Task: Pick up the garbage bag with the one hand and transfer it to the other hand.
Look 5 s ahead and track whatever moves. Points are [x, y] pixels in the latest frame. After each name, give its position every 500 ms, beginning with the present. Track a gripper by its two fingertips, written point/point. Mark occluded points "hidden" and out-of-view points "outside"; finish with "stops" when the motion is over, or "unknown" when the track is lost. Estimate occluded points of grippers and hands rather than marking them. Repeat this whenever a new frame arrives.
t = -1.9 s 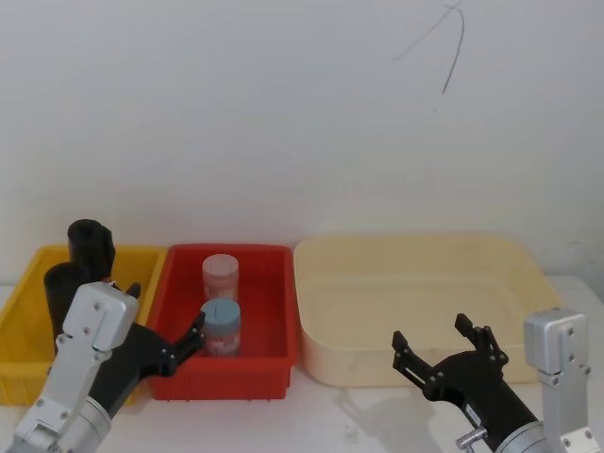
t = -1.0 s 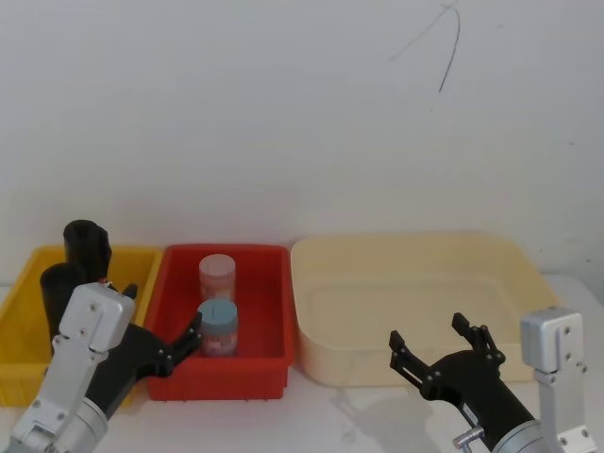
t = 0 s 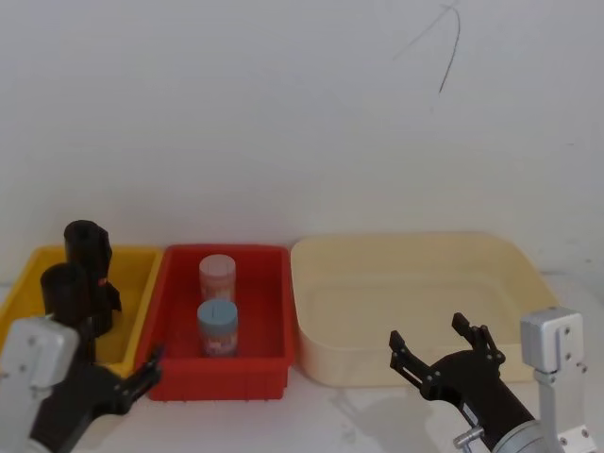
black garbage bag roll: [70, 313] [70, 313] [70, 313] [70, 313] [71, 313] [75, 310] [85, 270] [119, 211] [185, 198] [248, 193] [272, 191]
robot's left gripper: [101, 319]/[166, 346] [28, 336]/[99, 356] [17, 312]/[85, 330] [37, 287]/[100, 307] [61, 279]/[111, 297] [79, 279]/[107, 290] [91, 233]/[115, 244] [120, 164]/[143, 176] [195, 157]/[216, 167] [256, 155]/[276, 164] [283, 153]/[303, 162]

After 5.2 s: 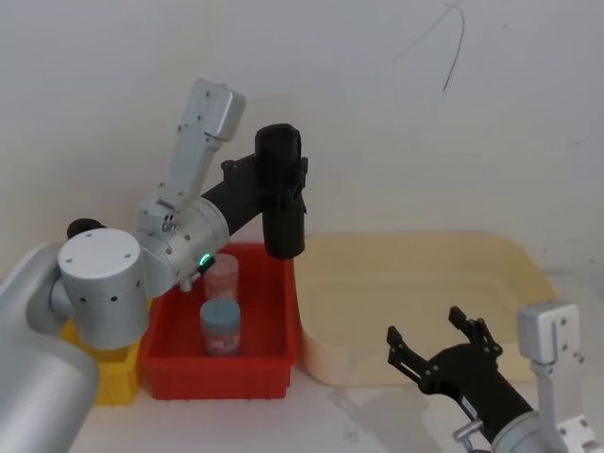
black garbage bag roll: [281, 191] [281, 194] [280, 197] [278, 199] [276, 200] stops
robot's right gripper: [391, 328]/[450, 308] [354, 295]/[408, 266] [330, 275]/[382, 248] [307, 270]/[360, 246] [277, 261]/[330, 233] [251, 260]/[305, 229] [239, 249]/[294, 218] [232, 237]/[287, 207] [235, 229]/[290, 200] [244, 229]/[299, 201] [242, 236]/[296, 209]

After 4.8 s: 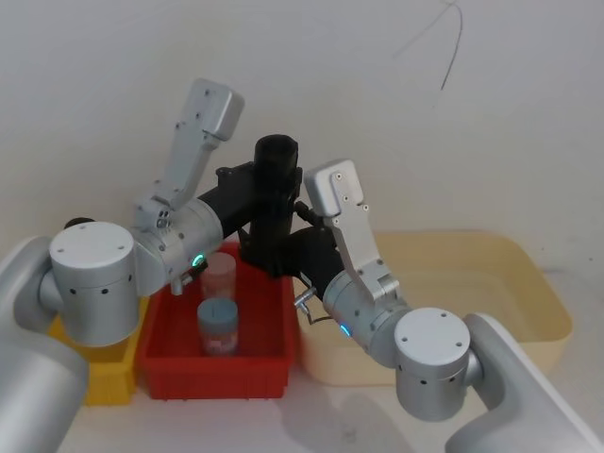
black garbage bag roll: [273, 201] [274, 201] [275, 201] [275, 201] [275, 201] [282, 200] [329, 197] [383, 214] [417, 252] [419, 290] [417, 290]
robot's left gripper: [285, 163]/[305, 172] [285, 163]/[305, 172] [285, 163]/[305, 172] [285, 163]/[304, 171] [285, 163]/[305, 171] [279, 160]/[312, 174] [262, 155]/[316, 178] [243, 155]/[296, 180] [196, 159]/[251, 182] [173, 163]/[229, 184] [165, 164]/[222, 185]
robot's right gripper: [243, 232]/[298, 204] [240, 239]/[292, 213] [235, 231]/[288, 207] [237, 224]/[281, 204] [244, 219]/[273, 205] [250, 218]/[280, 205] [300, 213]/[331, 206] [361, 229]/[392, 226] [395, 242]/[438, 237] [408, 235]/[464, 229] [417, 210]/[476, 202]

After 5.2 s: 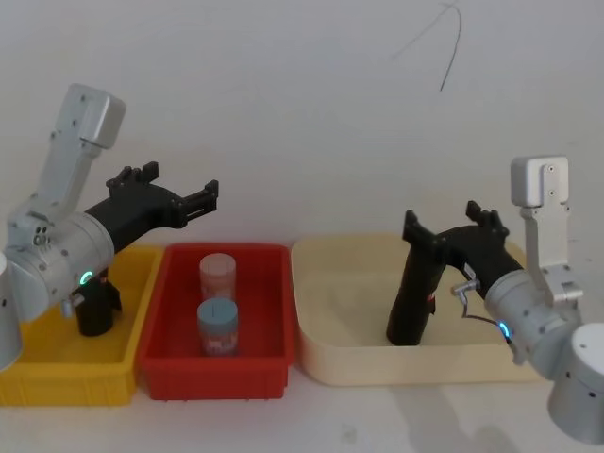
small jar with blue lid: [220, 327] [220, 327] [220, 327] [220, 327] [220, 327] [220, 327] [220, 327] [220, 327] [220, 327] [222, 321] [225, 315]
robot's right gripper: [410, 214]/[469, 203] [355, 247]/[412, 223] [268, 287]/[323, 253] [231, 300]/[285, 269] [207, 320]/[260, 288] [186, 333]/[239, 299] [177, 331]/[228, 297] [185, 320]/[235, 288] [192, 318]/[241, 287] [194, 322]/[238, 296] [199, 315]/[233, 298]

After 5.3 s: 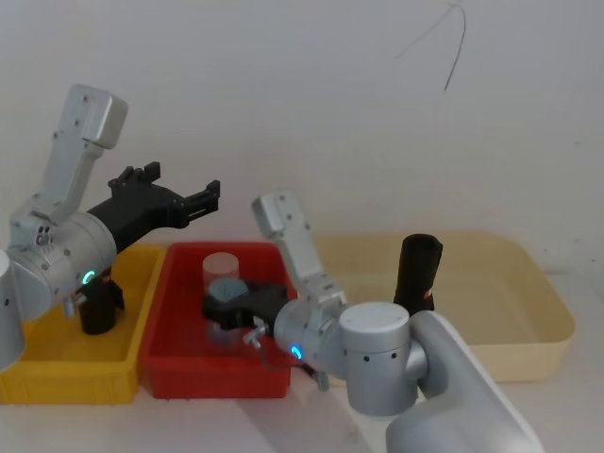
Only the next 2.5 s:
small jar with blue lid: [226, 311] [270, 236] [349, 188] [359, 225] [368, 261] [376, 291]
robot's right gripper: [206, 295]/[241, 282] [252, 213]/[290, 209] [340, 157]/[379, 162] [369, 161]/[422, 168] [354, 192]/[408, 190] [312, 242]/[367, 224]

